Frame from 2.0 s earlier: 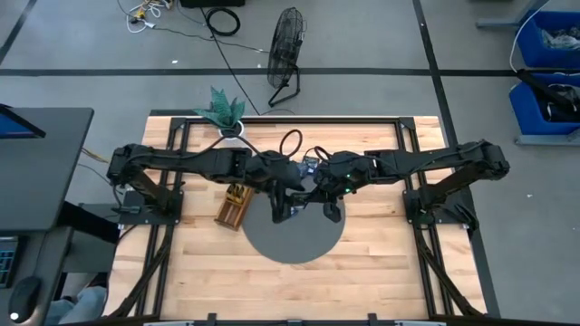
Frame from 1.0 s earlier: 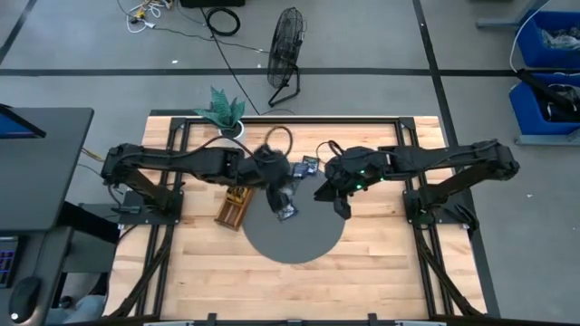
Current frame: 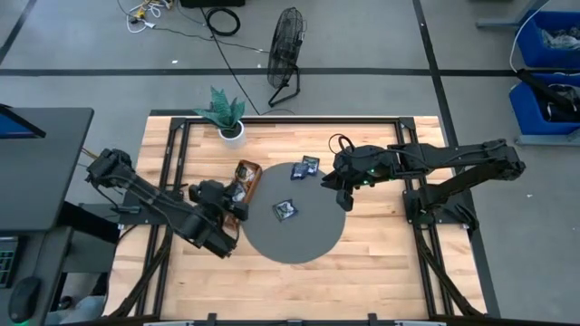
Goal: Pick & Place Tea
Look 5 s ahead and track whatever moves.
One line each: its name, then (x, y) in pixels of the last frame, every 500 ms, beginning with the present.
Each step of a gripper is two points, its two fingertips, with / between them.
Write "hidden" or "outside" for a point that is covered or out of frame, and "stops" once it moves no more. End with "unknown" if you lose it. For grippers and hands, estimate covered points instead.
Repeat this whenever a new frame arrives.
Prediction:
dark tea packet: (237, 193) (229, 202) (227, 206) (227, 210) stops
robot's left gripper: (234, 185)/(234, 185) (220, 195)/(220, 195) (222, 199)/(222, 199) (224, 203)/(224, 203) (222, 203)/(223, 203) (219, 202)/(227, 205) (215, 203)/(228, 207) (215, 203)/(230, 208) (212, 192)/(230, 197) (214, 172)/(231, 179) (212, 158)/(229, 167)
robot's right gripper: (322, 185)/(323, 180) (319, 184)/(320, 179) (318, 183)/(319, 179) (318, 183)/(319, 179) (318, 183)/(319, 179) (318, 183)/(319, 179) (318, 183)/(319, 179) (318, 183)/(319, 179) (315, 178)/(317, 173) (306, 171)/(313, 166) (303, 165)/(311, 162)

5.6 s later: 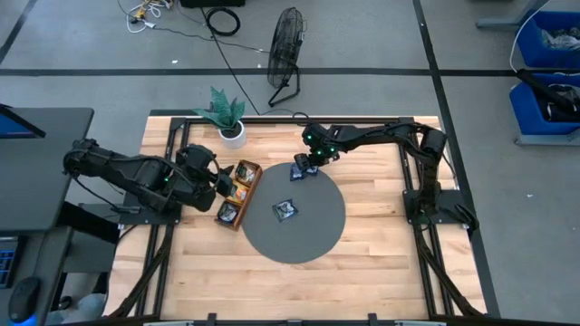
dark tea packet: (299, 171) (301, 170) (304, 169) (296, 158) (290, 153) (288, 149) (286, 146) stops
robot's left gripper: (217, 156)/(234, 166) (217, 156)/(234, 167) (217, 156)/(234, 166) (218, 157)/(235, 167) (234, 158)/(249, 162) (247, 157)/(259, 149) (274, 152)/(282, 139) (279, 150)/(286, 138) (279, 148)/(284, 138) (281, 146)/(283, 143) (282, 140)/(282, 140)
robot's right gripper: (302, 168)/(311, 166) (305, 168)/(310, 166) (307, 164)/(307, 164) (300, 153)/(300, 153) (295, 146)/(295, 146) (291, 139)/(291, 139) (287, 141)/(287, 141) (289, 146)/(289, 146) (289, 147)/(289, 147) (288, 147)/(288, 147) (289, 160)/(292, 151)

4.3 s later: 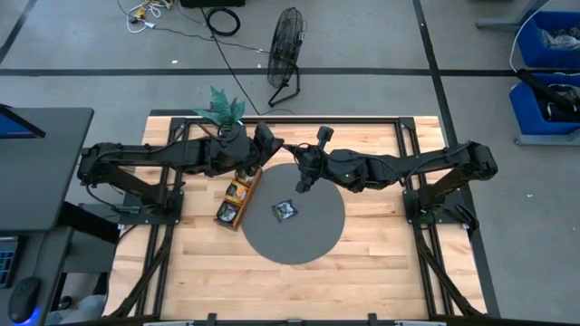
dark tea packet: (286, 148) (285, 143) (278, 153) (241, 188) hidden hidden hidden hidden hidden hidden (226, 216)
robot's left gripper: (280, 146)/(283, 141) (282, 144)/(283, 144) (277, 151)/(277, 151) (240, 191)/(240, 191) (227, 209)/(227, 209) (228, 216)/(228, 216) (227, 219)/(227, 219) (225, 217)/(225, 217) (222, 215)/(227, 218) (219, 215)/(229, 221) (219, 206)/(228, 211)
robot's right gripper: (289, 147)/(289, 147) (288, 154)/(288, 152) (305, 160)/(312, 146) (313, 164)/(319, 154) stops

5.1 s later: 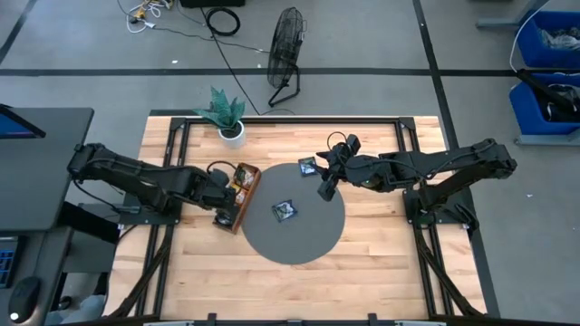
dark tea packet: (308, 167) (308, 167) (308, 167) (308, 165) (307, 163) (308, 162) (301, 162) (292, 164) (286, 167) (282, 173) (281, 176)
robot's left gripper: (219, 201)/(228, 206) (238, 184)/(246, 190) (240, 178)/(249, 185) (240, 177)/(249, 184) (241, 177)/(249, 185) (241, 178)/(249, 185) (241, 178)/(249, 185) (248, 175)/(257, 179) (264, 165)/(272, 166) (276, 170)/(284, 171) (279, 170)/(283, 170)
robot's right gripper: (311, 164)/(317, 154) (316, 154)/(323, 147) (311, 171)/(319, 165) (312, 173)/(323, 167) (311, 171)/(319, 166) (315, 168)/(315, 167) (315, 162)/(315, 162) (304, 156)/(304, 156) (292, 172)/(292, 172) stops

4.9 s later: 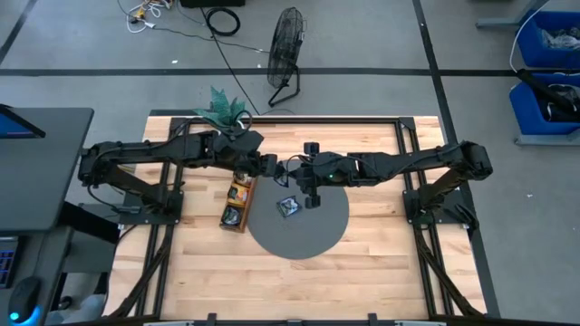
dark tea packet: (281, 176) (277, 176) (261, 182) (237, 194) (235, 207) (236, 212) (236, 213) hidden hidden hidden hidden
robot's left gripper: (278, 170)/(284, 170) (280, 170)/(281, 170) (257, 178)/(257, 178) (229, 191)/(229, 191) (227, 201)/(227, 201) (231, 206)/(231, 206) (235, 216)/(235, 216) (237, 215)/(237, 215) (236, 211)/(236, 211) stops
robot's right gripper: (288, 174)/(288, 174) (289, 175)/(289, 174) (303, 184)/(306, 171) (302, 184)/(305, 172) stops

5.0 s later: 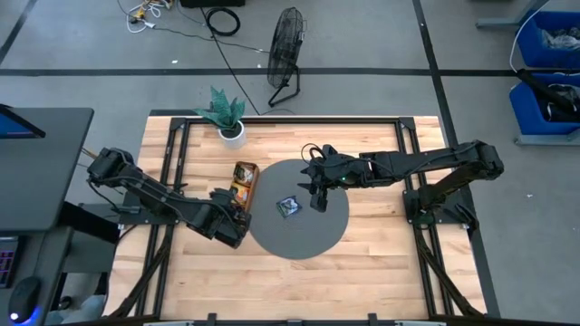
dark tea packet: (288, 206) (288, 206) (288, 206) (288, 206) (288, 206) (288, 206) (288, 206) (287, 206) (286, 204) (278, 189) (274, 185)
robot's left gripper: (232, 211)/(232, 212) (234, 211)/(234, 211) (230, 217)/(231, 217) (225, 214)/(232, 215) (226, 205)/(236, 207) (226, 197)/(236, 199) (226, 196)/(236, 198) (226, 196)/(236, 198) (226, 196)/(236, 198) (237, 197)/(247, 197) (260, 185)/(268, 185)
robot's right gripper: (298, 184)/(301, 172) (298, 184)/(301, 172) (298, 184)/(301, 172) (298, 184)/(301, 172) (297, 187)/(300, 176) (294, 203)/(299, 194) (293, 209)/(298, 200) (295, 209)/(299, 202) (296, 205)/(296, 204) (289, 192)/(289, 192) (281, 184)/(281, 184)

